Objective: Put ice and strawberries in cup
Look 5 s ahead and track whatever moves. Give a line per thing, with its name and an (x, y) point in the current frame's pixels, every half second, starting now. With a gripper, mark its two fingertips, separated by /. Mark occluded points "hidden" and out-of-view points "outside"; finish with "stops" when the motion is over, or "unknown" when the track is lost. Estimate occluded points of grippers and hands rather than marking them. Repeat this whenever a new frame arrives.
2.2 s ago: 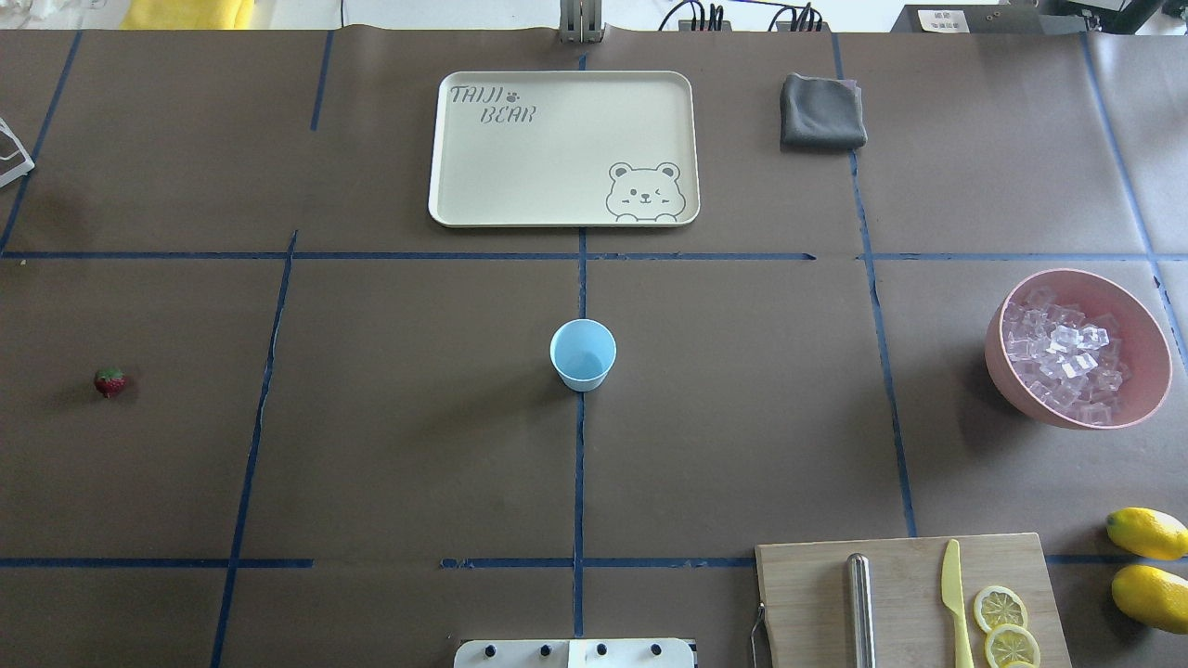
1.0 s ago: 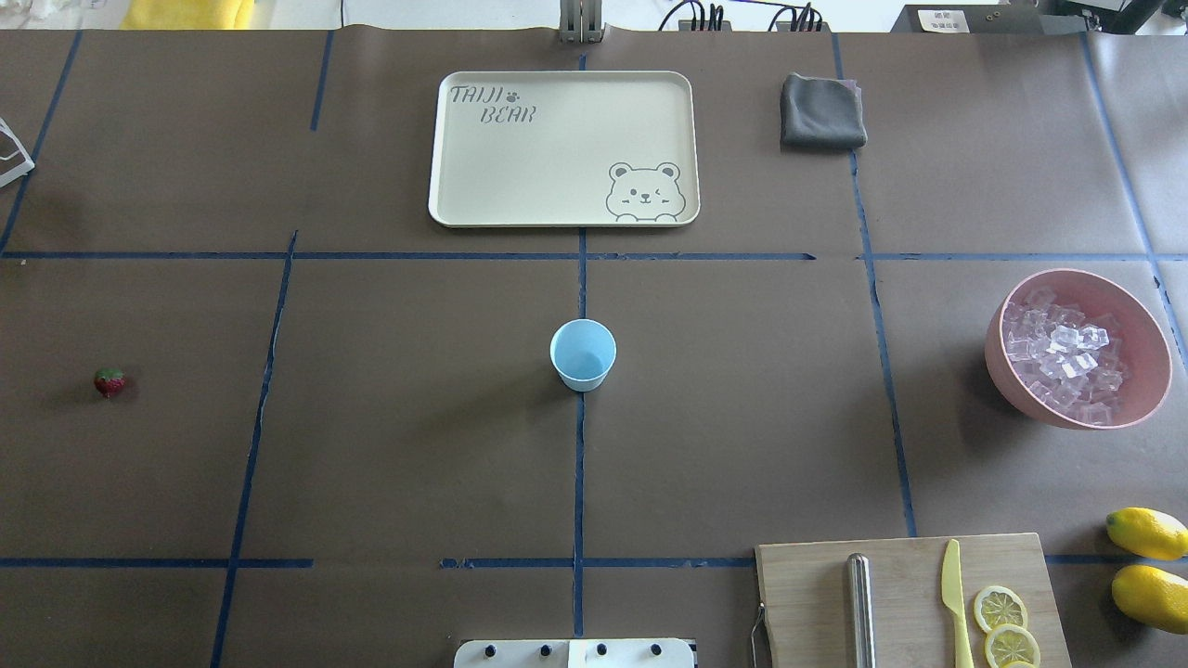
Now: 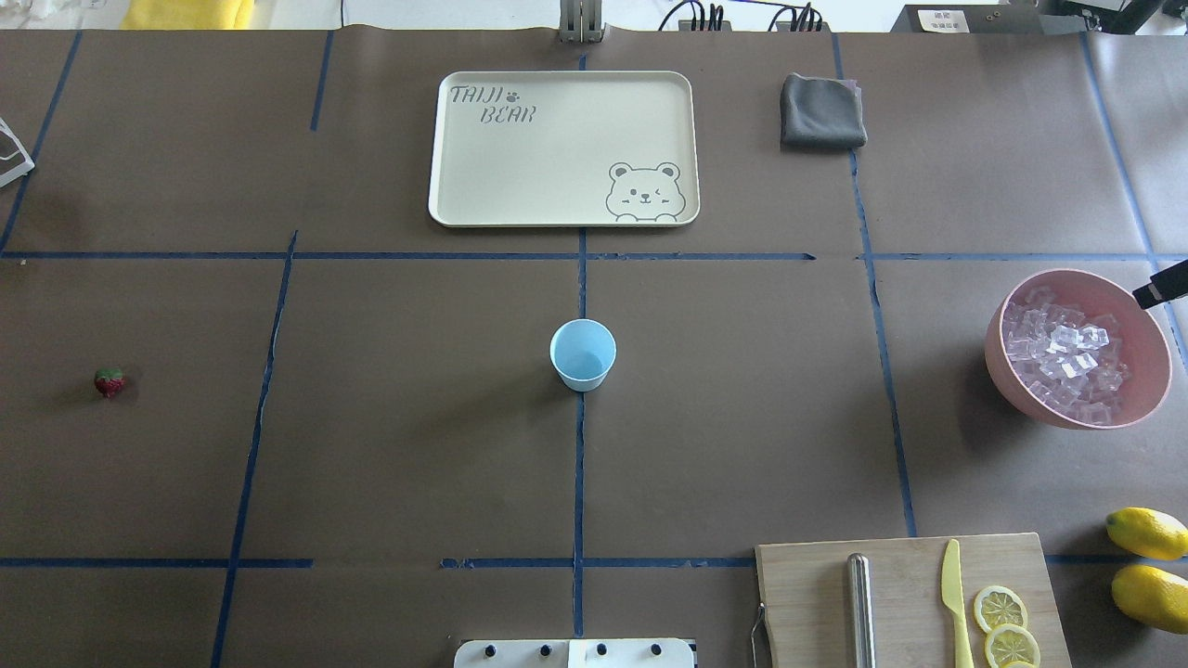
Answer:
clear ice cube: (1077, 366) (1077, 366) (1077, 366) (1077, 366) (1074, 369) (1082, 351) (1095, 316) (1083, 272) (944, 240) (809, 261) (675, 300)
robot's right gripper: (1126, 307)/outside (1076, 332)/(1143, 318) (1061, 368)/(1123, 355) (1060, 372)/(1119, 358) (1059, 374)/(1110, 362) (1072, 371)/(1091, 366) (1099, 317)/(1119, 313) (1078, 267)/(1100, 264) (951, 238)/(974, 235) (748, 266)/(773, 264) (587, 290)/(611, 290)

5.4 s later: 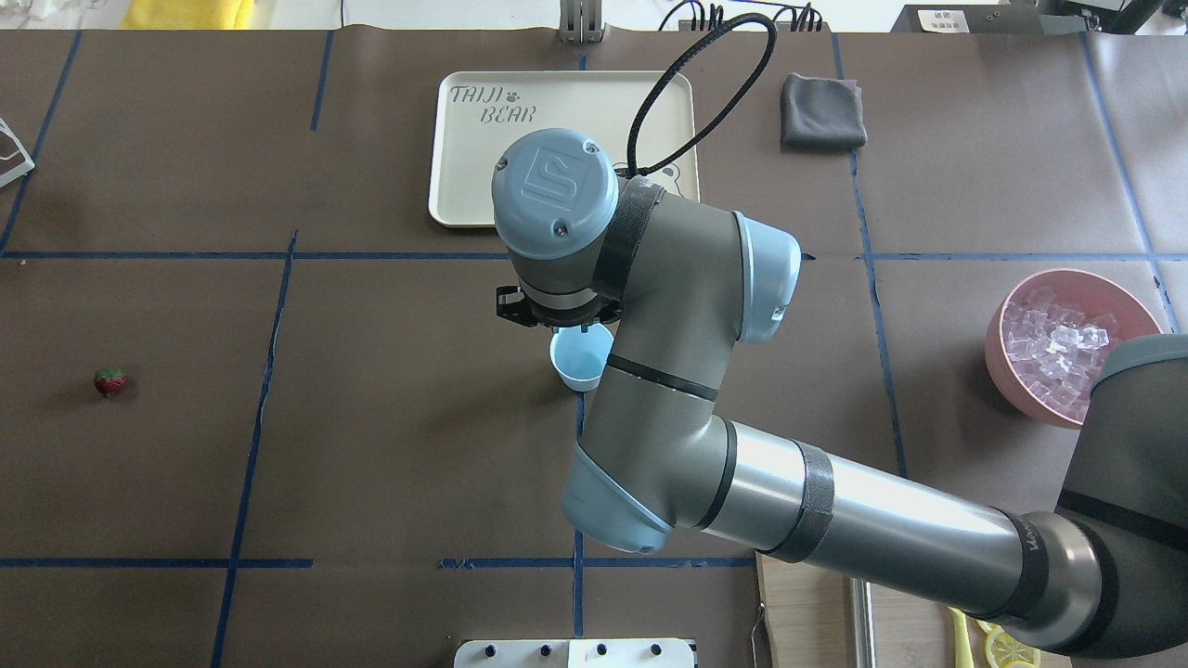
clear ice cube: (581, 327) (583, 343) (583, 351) (583, 364) stops
robot's right gripper: (560, 323)/(583, 322) (569, 340)/(592, 338) (559, 346)/(611, 342) (546, 344)/(622, 339) (571, 310)/(649, 305) (724, 266)/(805, 250) (887, 265)/(964, 235) (1030, 304)/(1095, 267) (1096, 349)/(1146, 298) (1117, 359)/(1149, 299) (1111, 355)/(1139, 297)

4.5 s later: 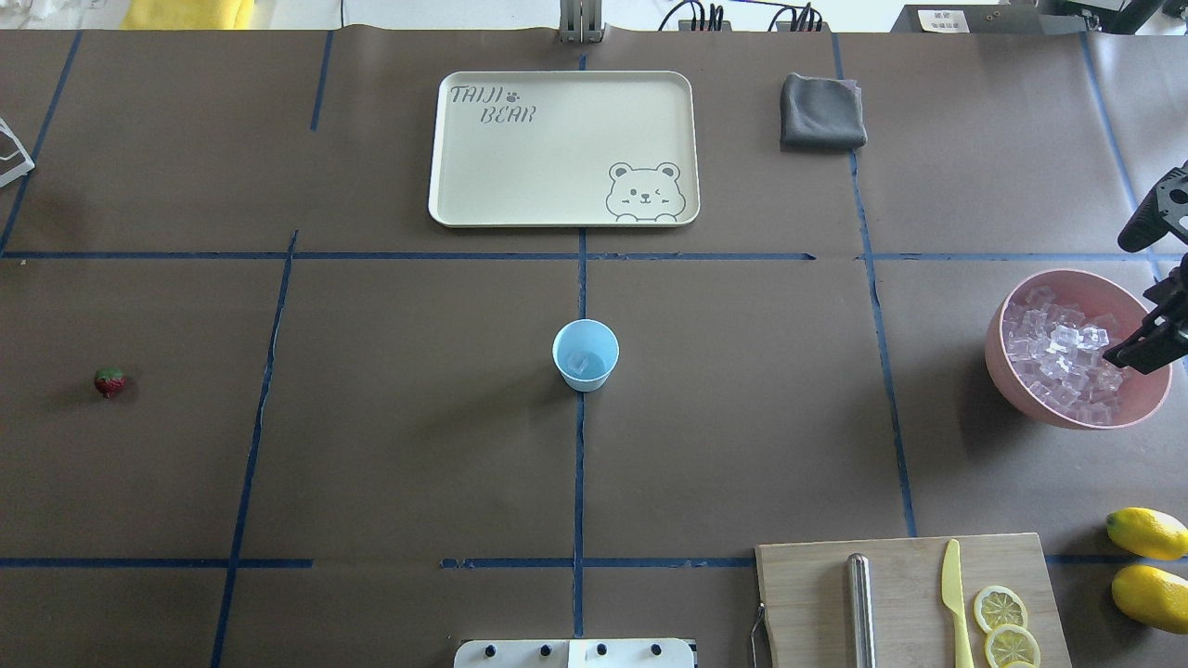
clear ice cube: (1091, 340) (1091, 340) (1091, 340) (1091, 340) (1088, 344) (1088, 344) (1109, 324) (1117, 276) (1069, 214) (881, 232) (731, 274)
robot's right gripper: (1117, 359)/(1148, 299) (1110, 355)/(1138, 297) (1100, 349)/(1128, 298) (1089, 350)/(1116, 303) (1085, 358)/(1108, 315) (1087, 345)/(1094, 332) (1102, 329)/(1110, 316) (1148, 272)/(1161, 260) (1065, 211)/(1083, 206) (854, 229)/(873, 227) (699, 279)/(719, 278)

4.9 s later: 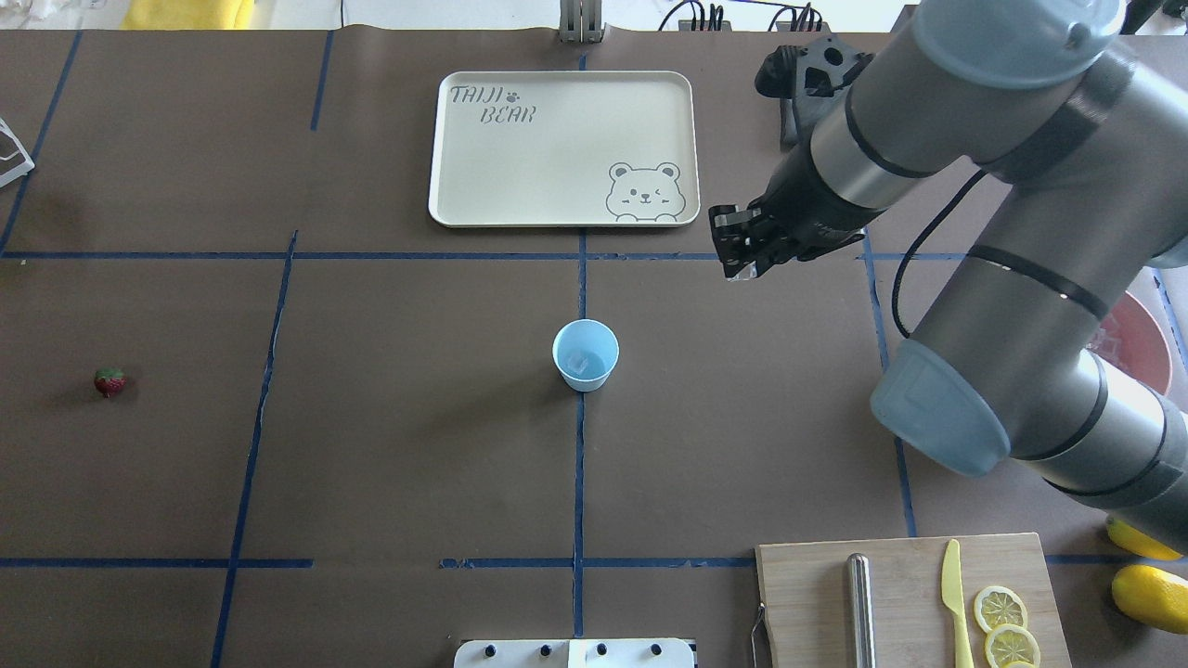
clear ice cube: (742, 271) (639, 300) (579, 334) (583, 352) stops
robot's right gripper: (715, 273)/(735, 273) (598, 307)/(617, 306) (567, 333)/(585, 332) (569, 347)/(597, 344) (547, 343)/(622, 334) (585, 303)/(665, 293) (766, 268)/(845, 243) (979, 267)/(1045, 229) (1058, 311)/(1115, 273) (1067, 323)/(1123, 290) (1053, 335)/(1108, 303)

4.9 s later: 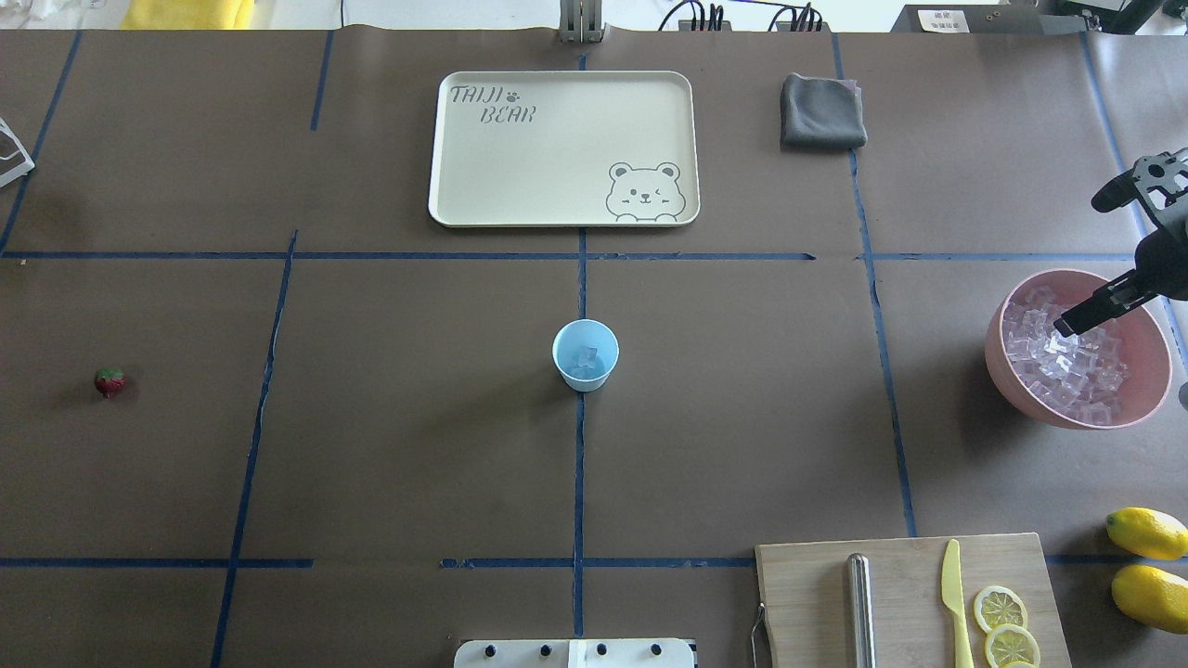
clear ice cube: (1045, 349) (1045, 349) (1045, 349) (1045, 349) (1048, 347) (1073, 314) (1037, 288) (942, 275) (840, 263) (637, 303) (579, 324)
robot's right gripper: (1055, 333)/(1111, 301) (1039, 350)/(1093, 318) (1041, 353)/(1091, 323) (1042, 350)/(1084, 325) (1048, 343)/(1067, 331) (1072, 305)/(1094, 294) (1095, 255)/(1119, 245) (963, 233)/(989, 229) (751, 270)/(780, 270) (618, 300)/(648, 302) (563, 317)/(591, 319)

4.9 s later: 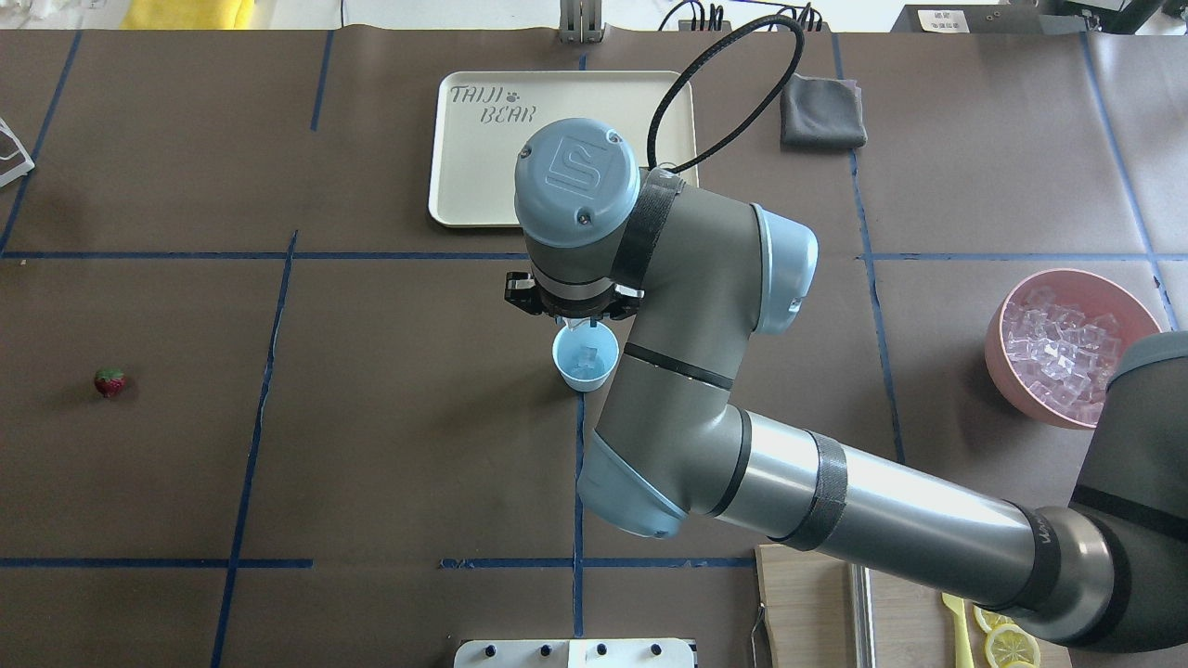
clear ice cube: (579, 323) (583, 335) (594, 360) stops
robot's left gripper: outside outside outside outside outside outside outside outside outside outside (11, 350)/(83, 365)
robot's right gripper: (565, 315)/(593, 317) (566, 323)/(593, 325) (550, 323)/(606, 325) (554, 295)/(630, 297) (682, 207)/(759, 201) (948, 182)/(1018, 158) outside outside outside stops

